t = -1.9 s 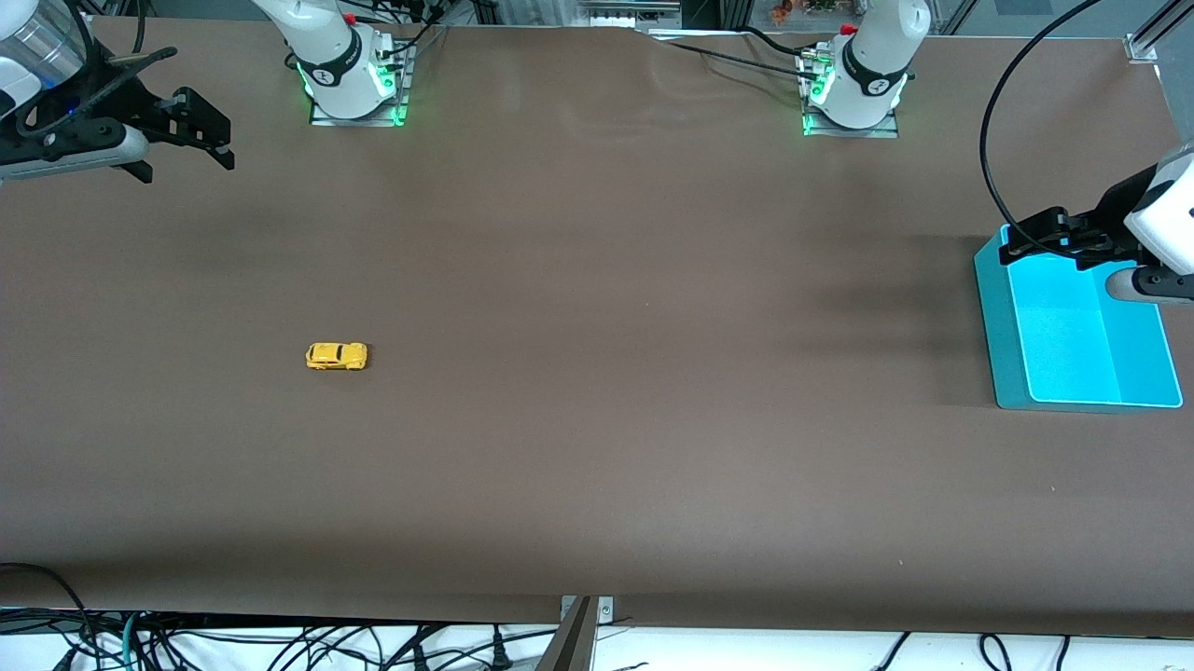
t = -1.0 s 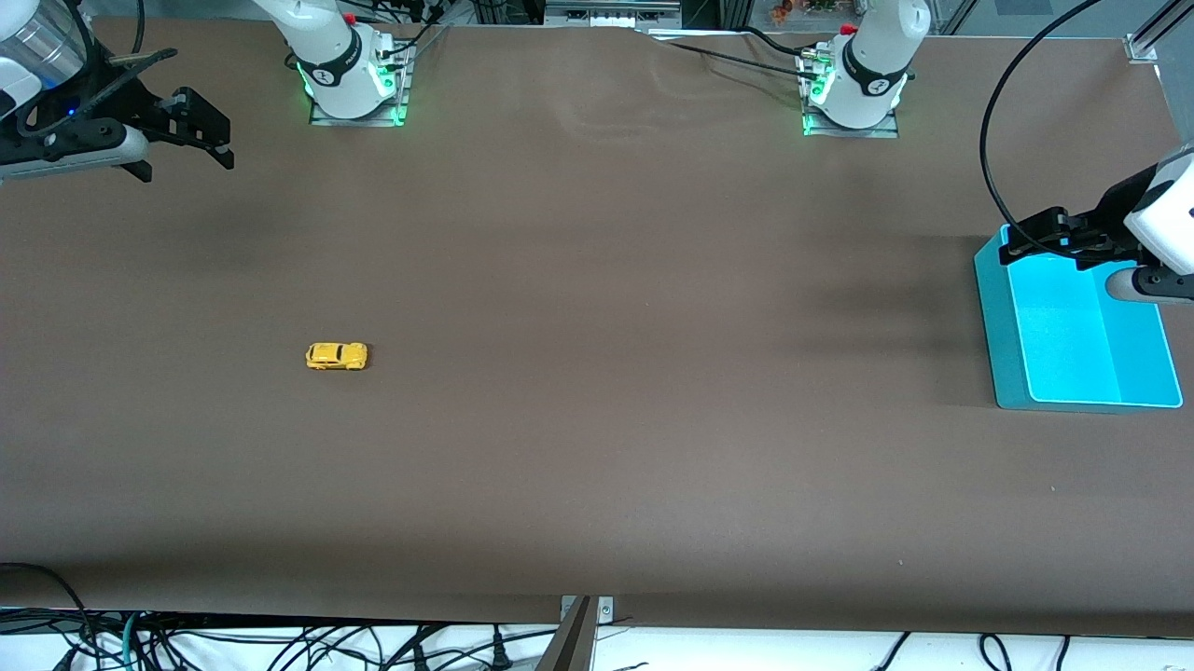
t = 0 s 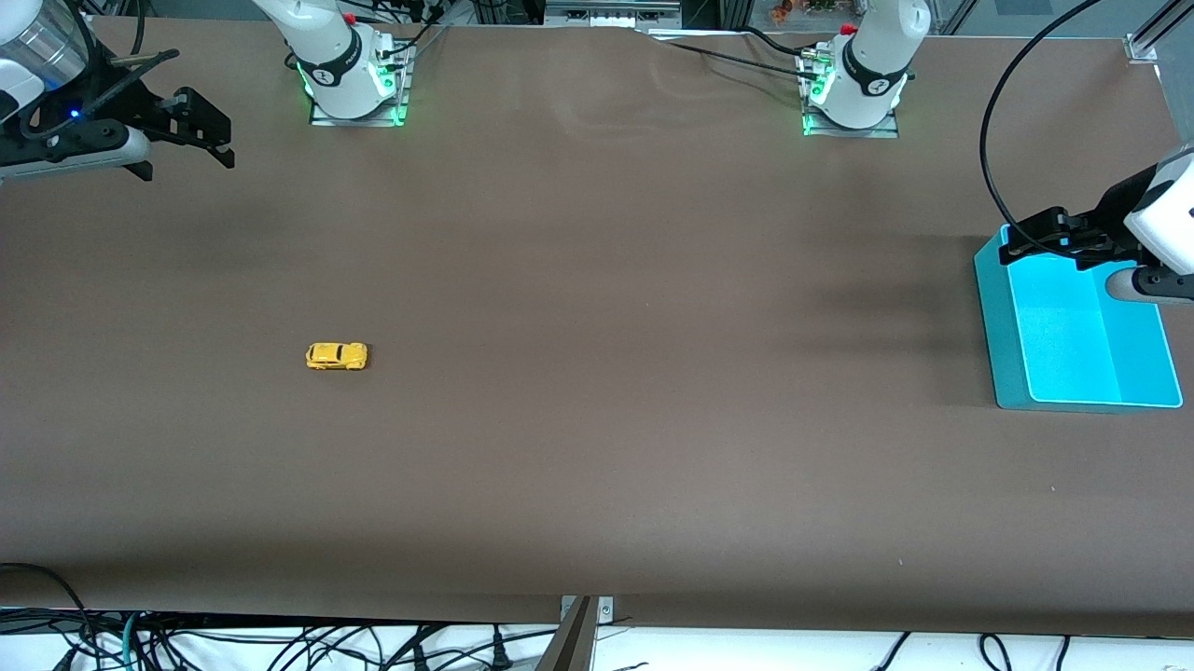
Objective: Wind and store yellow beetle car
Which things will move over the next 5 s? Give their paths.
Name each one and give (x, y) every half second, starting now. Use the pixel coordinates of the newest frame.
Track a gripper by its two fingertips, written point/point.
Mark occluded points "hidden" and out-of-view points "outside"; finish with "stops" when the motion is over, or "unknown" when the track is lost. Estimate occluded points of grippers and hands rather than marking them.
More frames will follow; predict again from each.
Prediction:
robot's left gripper: (1006, 255)/(1075, 261) (1006, 255)/(1075, 261) (1006, 255)/(1075, 261) (1005, 255)/(1075, 261) (1004, 255)/(1074, 261) (996, 254)/(1066, 262) (982, 252)/(1052, 262) (966, 248)/(1034, 261) (957, 237)/(1019, 266) (951, 229)/(1003, 270) (949, 226)/(993, 273)
robot's right gripper: (152, 174)/(228, 163) (152, 174)/(227, 162) (164, 182)/(237, 171) (223, 247)/(285, 237) (266, 278)/(320, 266) (284, 298)/(323, 260) (313, 328)/(330, 282) (325, 367)/(334, 320) (328, 375)/(335, 331) (332, 366)/(334, 345) (333, 366)/(334, 345)

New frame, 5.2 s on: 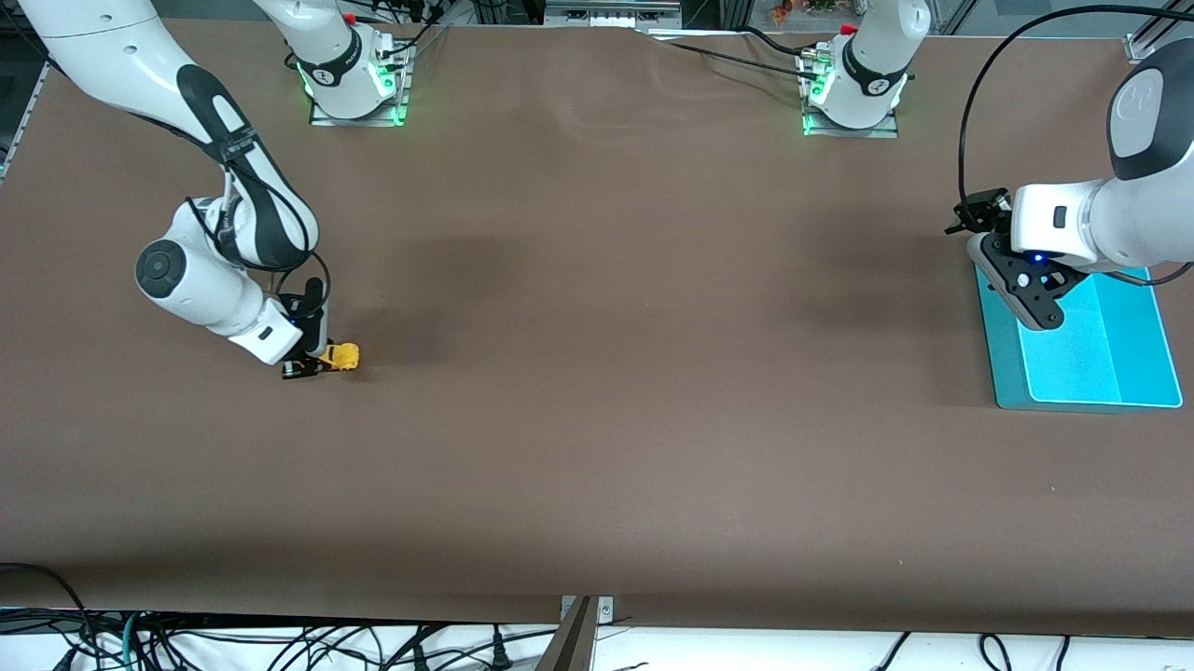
yellow beetle toy car: (328, 356) (298, 358) (270, 358) (245, 360) (231, 362) (243, 357) (318, 363) (505, 398) (729, 438) (895, 464) (981, 476)
robot's left gripper: (955, 230)/(995, 281) (969, 247)/(1000, 305) (971, 255)/(993, 317) (971, 258)/(988, 320) (971, 258)/(988, 320) (971, 258)/(988, 320) (971, 258)/(988, 320) (971, 258)/(987, 320) (958, 253)/(972, 313) (951, 286)/(970, 342) (965, 345)/(990, 397)
robot's right gripper: (324, 367)/(325, 346) (293, 368)/(294, 347) (263, 369)/(264, 348) (234, 369)/(236, 349) (224, 370)/(227, 350) (234, 367)/(237, 335) (241, 379)/(241, 334) (245, 389)/(238, 344) (218, 392)/(214, 343) (202, 379)/(209, 325) (204, 371)/(217, 315)

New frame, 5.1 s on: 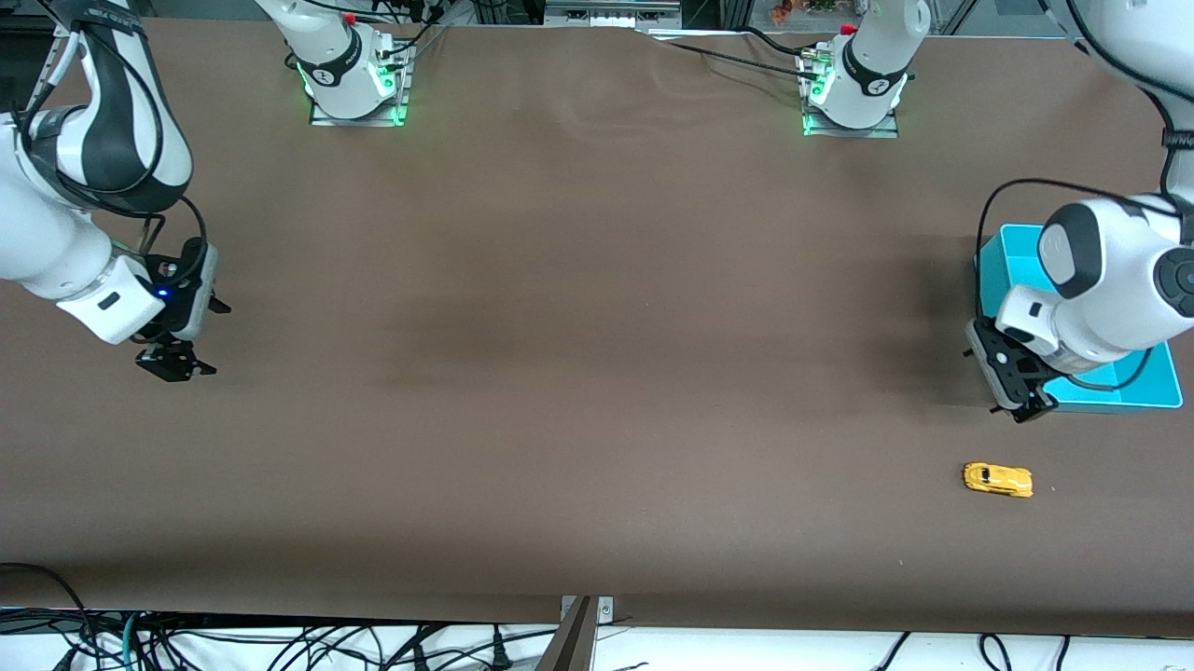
yellow beetle toy car: (998, 479) (1002, 481) (1002, 481) (1002, 481) (1002, 481) (1002, 481) (1002, 481) (1001, 480) (997, 480) (996, 457) (1033, 380)
robot's left gripper: (973, 357)/(998, 408) (993, 399)/(1021, 448) (997, 422)/(1028, 471) (1000, 435)/(1030, 483) (997, 442)/(1028, 490) (998, 449)/(1029, 497) (994, 449)/(1023, 497) (990, 453)/(1017, 497) (992, 464)/(1009, 491) (986, 455)/(1000, 480) (1032, 360)/(1039, 387)
robot's right gripper: (211, 371)/(224, 315) (262, 383)/(276, 326) (282, 384)/(307, 328) (271, 359)/(309, 307) (266, 337)/(313, 295) (268, 332)/(318, 294) (267, 331)/(317, 293) (267, 331)/(317, 293) (262, 323)/(315, 289) (205, 274)/(270, 252) (161, 232)/(233, 214)

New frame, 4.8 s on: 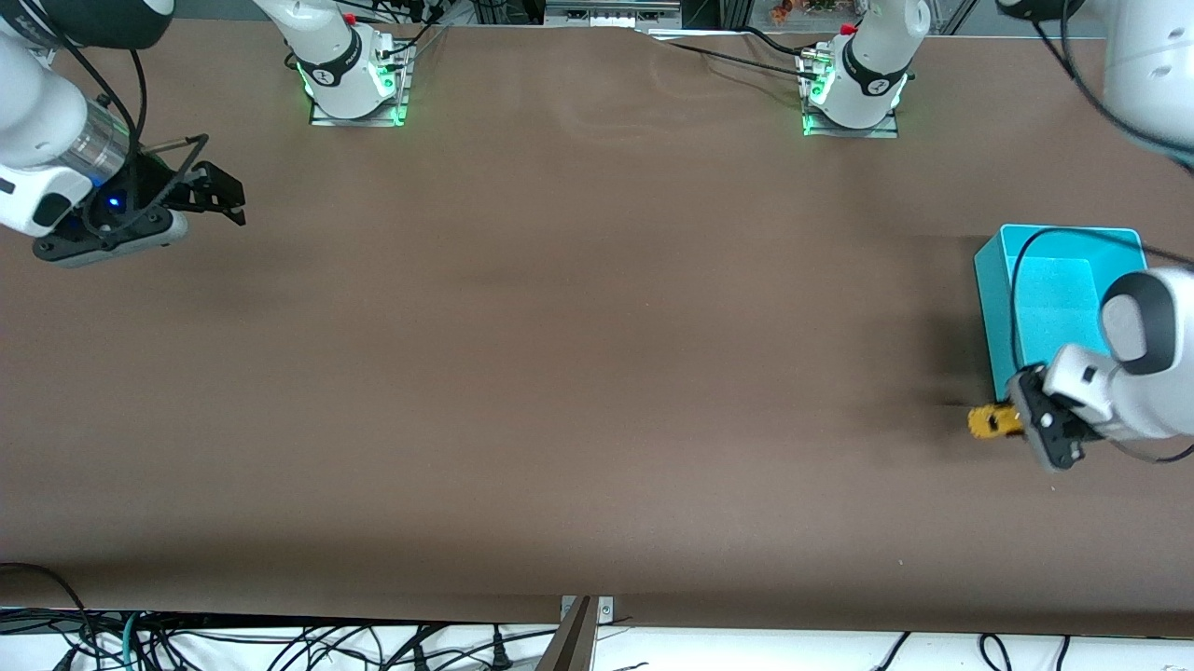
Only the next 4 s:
yellow beetle toy car: (1002, 419) (1083, 317) (1070, 307) (1053, 300) (1042, 297) stops
robot's left gripper: (1004, 402)/(1014, 428) (1091, 305)/(1091, 331) (1094, 289)/(1093, 313) (1062, 289)/(1065, 311) (1040, 286)/(1044, 307) (1036, 286)/(1042, 307) (1059, 270)/(1071, 317) (1085, 255)/(1114, 307) (988, 232)/(1041, 273)
robot's right gripper: (167, 239)/(238, 220) (150, 215)/(225, 198) (150, 212)/(225, 197) (152, 212)/(226, 196) (166, 212)/(237, 195) stops

